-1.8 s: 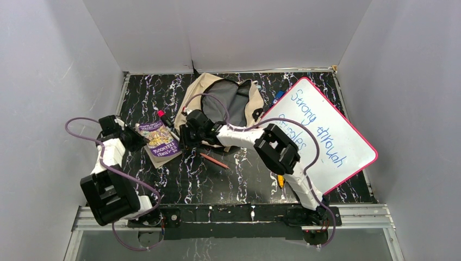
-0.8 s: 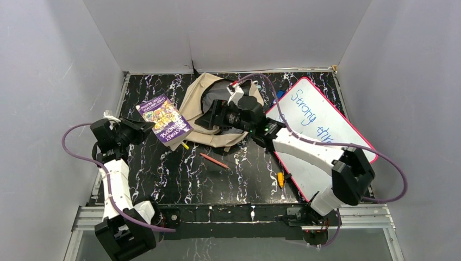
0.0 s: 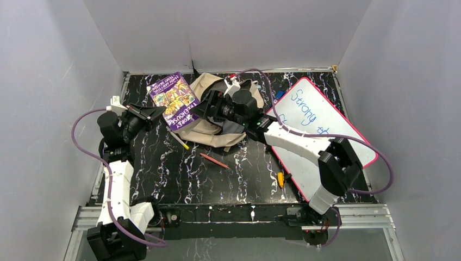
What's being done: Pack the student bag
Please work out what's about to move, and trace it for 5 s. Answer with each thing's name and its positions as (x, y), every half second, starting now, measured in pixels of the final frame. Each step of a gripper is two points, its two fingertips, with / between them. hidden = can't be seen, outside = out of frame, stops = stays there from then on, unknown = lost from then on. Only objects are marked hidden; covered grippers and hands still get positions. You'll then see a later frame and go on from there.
purple paperback book: (174, 102) (177, 106) (203, 112) (218, 137) (222, 149) (222, 149) (222, 147) (223, 133) (223, 129) (225, 135) (225, 133)
robot's left gripper: (165, 108)/(165, 108) (168, 115)/(168, 115) (159, 114)/(167, 107) (191, 118)/(199, 124) (203, 126)/(206, 140) (205, 128)/(206, 143) (206, 138)/(206, 140) (207, 127)/(207, 129) stops
robot's right gripper: (191, 109)/(204, 112) (194, 115)/(197, 115) (215, 116)/(219, 116) (234, 143)/(237, 140) (238, 151)/(240, 148) (237, 155)/(239, 151) (238, 151)/(240, 147) (249, 141)/(260, 124) (246, 137)/(256, 121) (253, 133)/(267, 118) (241, 143)/(247, 132)

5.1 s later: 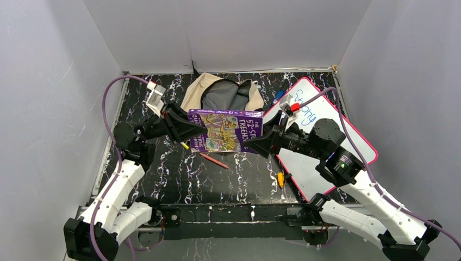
purple paperback book: (225, 131) (230, 126) (244, 120) (258, 114) (272, 121) (272, 125) (268, 124) (260, 118) (257, 107) (245, 103) (236, 101)
robot's left gripper: (207, 125)/(207, 127) (210, 121)/(210, 123) (210, 121)/(210, 123) (201, 104)/(210, 109) (217, 111)/(229, 119) (215, 115)/(225, 124) (215, 115)/(216, 115) (211, 106)/(211, 106) (210, 109)/(210, 109) (210, 104)/(210, 104) (210, 101)/(210, 101)
robot's right gripper: (242, 142)/(247, 132) (242, 141)/(247, 132) (245, 136)/(247, 132) (263, 124)/(268, 123) (277, 129)/(282, 130) (276, 133)/(281, 134) (273, 135)/(278, 136) (261, 127)/(266, 129) (263, 107)/(267, 110) (248, 107)/(251, 111) (237, 101)/(240, 105)

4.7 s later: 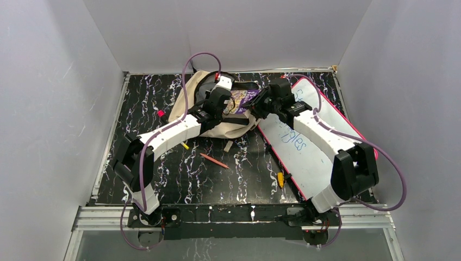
purple paperback book: (240, 102) (234, 100) (225, 97) hidden hidden hidden hidden hidden hidden hidden hidden
robot's left gripper: (210, 104)/(210, 104) (211, 100)/(211, 100) (211, 99)/(211, 99) (211, 99)/(211, 99) (211, 99)/(211, 99) (212, 101)/(212, 101) (214, 107)/(219, 109) (194, 122)/(206, 122) (181, 147)/(193, 142) (184, 128)/(197, 122) (194, 104)/(206, 99)
robot's right gripper: (243, 105)/(245, 109) (232, 102)/(235, 105) (221, 97)/(224, 100) (212, 97)/(214, 100) (210, 95)/(219, 102) (226, 94)/(241, 101) (242, 109)/(259, 113) (254, 125)/(273, 127) (259, 141)/(277, 142) (257, 146)/(275, 148) (257, 149)/(275, 151)

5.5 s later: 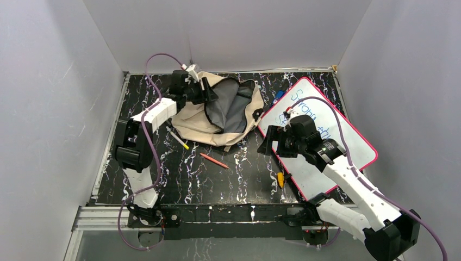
robot's left gripper: (210, 99)/(218, 97) (237, 101)/(247, 102) (234, 105)/(249, 109) (239, 102)/(252, 110) (234, 100)/(242, 105) (229, 101)/(229, 101) (223, 100)/(223, 100) (224, 101)/(224, 101) (233, 102)/(233, 102) (247, 113)/(251, 115) (241, 109)/(252, 112)
robot's right gripper: (258, 149)/(275, 152) (263, 147)/(281, 150) (261, 137)/(280, 141) (263, 139)/(282, 142) (262, 138)/(281, 142) (256, 132)/(273, 135) (243, 112)/(258, 114) (245, 113)/(247, 113) (254, 103)/(254, 103) (255, 105)/(255, 105) (258, 107)/(258, 107)

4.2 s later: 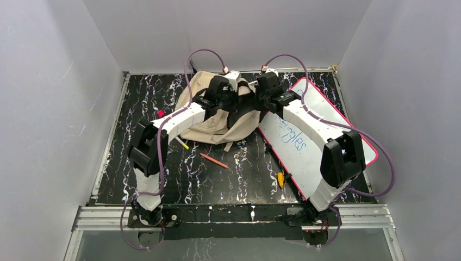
beige backpack: (218, 109) (218, 109) (218, 109) (217, 109) (215, 108) (214, 108) (216, 110) (217, 122) (217, 129) stops
robot's left gripper: (240, 106)/(240, 106) (246, 114)/(255, 117) (227, 100)/(240, 102) (191, 131)/(205, 122) (196, 142)/(206, 129) (201, 142)/(207, 132) (202, 131)/(202, 130) (193, 129)/(193, 129) (181, 130)/(186, 127) (181, 136)/(193, 129) (184, 155)/(194, 145)
robot's right gripper: (255, 105)/(255, 105) (256, 106)/(256, 106) (257, 108)/(258, 108) (252, 110)/(252, 110) (248, 104)/(248, 104) (245, 103)/(245, 103) (243, 111)/(243, 111) (233, 150)/(233, 150) (240, 143)/(255, 141) (253, 146)/(268, 144) (248, 148)/(266, 148)

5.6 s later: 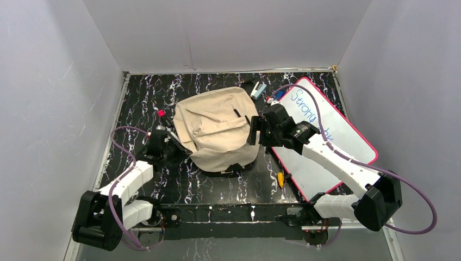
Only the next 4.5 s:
orange-red pencil: hidden (201, 164) (196, 164) (191, 165) stops
robot's left gripper: (190, 153)/(191, 152) (178, 137)/(178, 137) (167, 107)/(174, 104) (209, 133)/(216, 134) (205, 150)/(213, 149) (199, 151)/(208, 148) (195, 162)/(204, 158) (197, 154)/(207, 152) (220, 134)/(233, 134) (232, 132)/(244, 132)
robot's right gripper: (247, 140)/(265, 142) (248, 139)/(267, 141) (249, 142)/(267, 143) (250, 143)/(268, 144) (250, 146)/(268, 147) (250, 146)/(268, 147) (244, 139)/(260, 138) (242, 131)/(257, 131) (252, 133)/(267, 136) (257, 134)/(271, 138)

